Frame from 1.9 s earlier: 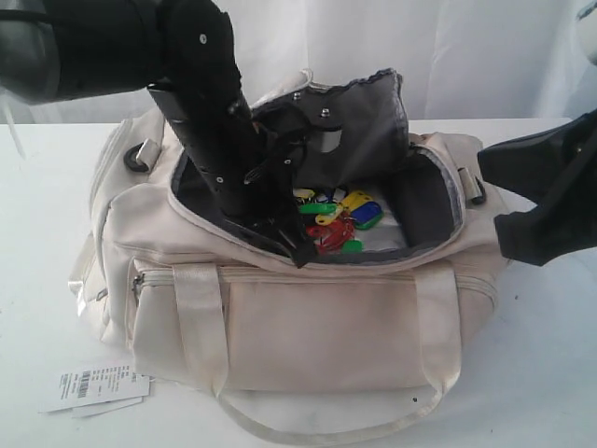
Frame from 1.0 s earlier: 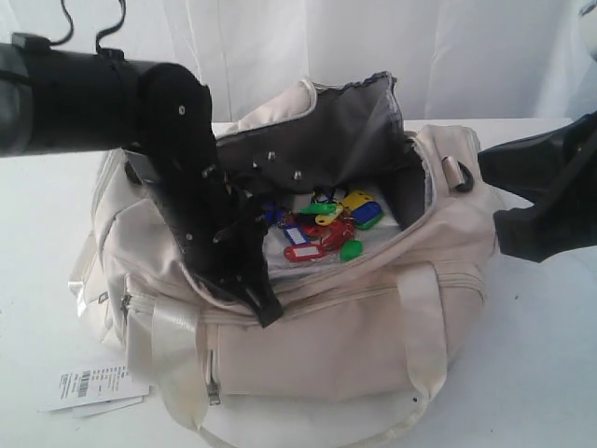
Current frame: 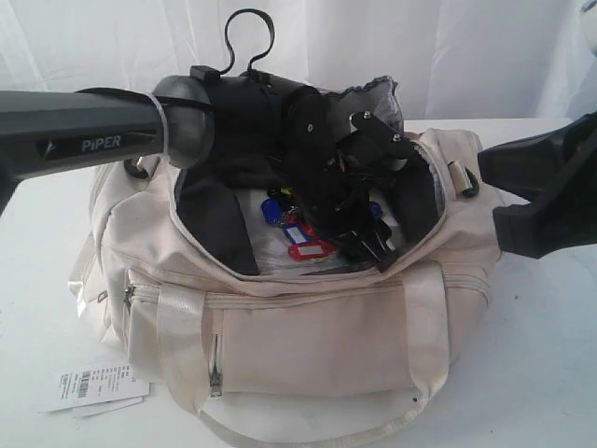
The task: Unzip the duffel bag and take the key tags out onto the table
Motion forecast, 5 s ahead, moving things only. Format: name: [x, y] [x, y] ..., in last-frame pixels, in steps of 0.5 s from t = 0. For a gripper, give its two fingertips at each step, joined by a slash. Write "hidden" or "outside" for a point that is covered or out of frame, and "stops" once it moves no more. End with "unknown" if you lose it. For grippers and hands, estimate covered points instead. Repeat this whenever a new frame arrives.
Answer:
bunch of colourful key tags: [321, 223] [321, 223] [321, 223] [310, 216] [300, 206] [293, 208] [293, 212] [295, 213] [302, 206] [310, 173] [252, 161]
robot's left gripper: [344, 225]/[387, 259] [340, 235]/[377, 263] [347, 246]/[364, 259] [328, 197]/[344, 211] [315, 171]/[331, 186] [335, 206]/[352, 219] [320, 191]/[357, 219] [294, 171]/[326, 202] [297, 195]/[320, 217] [288, 107]/[311, 125] [225, 82]/[252, 103]

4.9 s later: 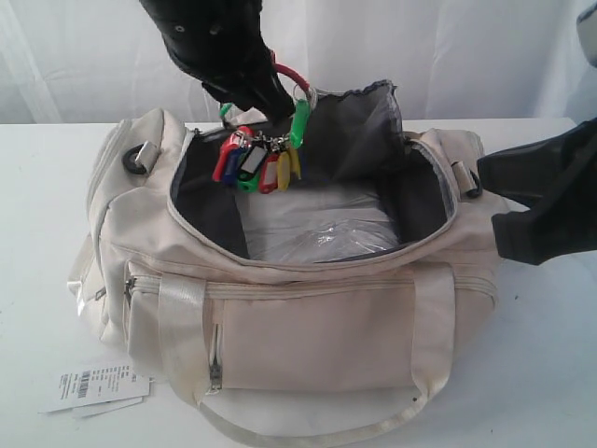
bunch of colourful key tags: [264, 143] [205, 234] [118, 320] [61, 357] [62, 347] [31, 355] [68, 362] [78, 364] [71, 363] stops
robot's left gripper: [234, 80]/[260, 101] [173, 104]/[200, 127] [34, 290]/[58, 321] outside/[20, 321] [25, 253]/[43, 282] outside [56, 290]/[66, 321] [53, 290]/[57, 322] [43, 268]/[51, 325] outside outside

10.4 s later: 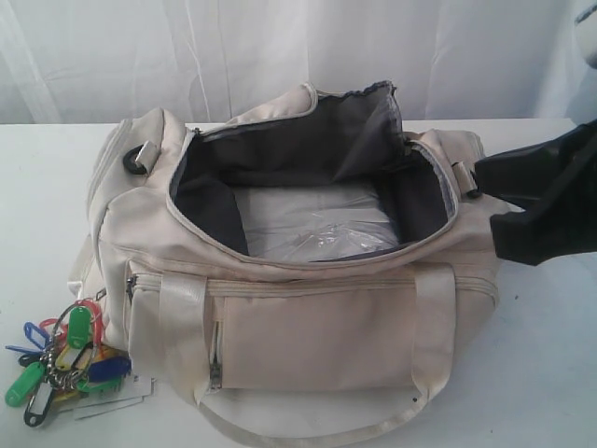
robot's right gripper: [481, 175]/[481, 175] [480, 176]/[480, 176] [481, 197]/[481, 197] [480, 198]/[480, 198] [513, 176]/[513, 176] outside outside outside outside outside outside

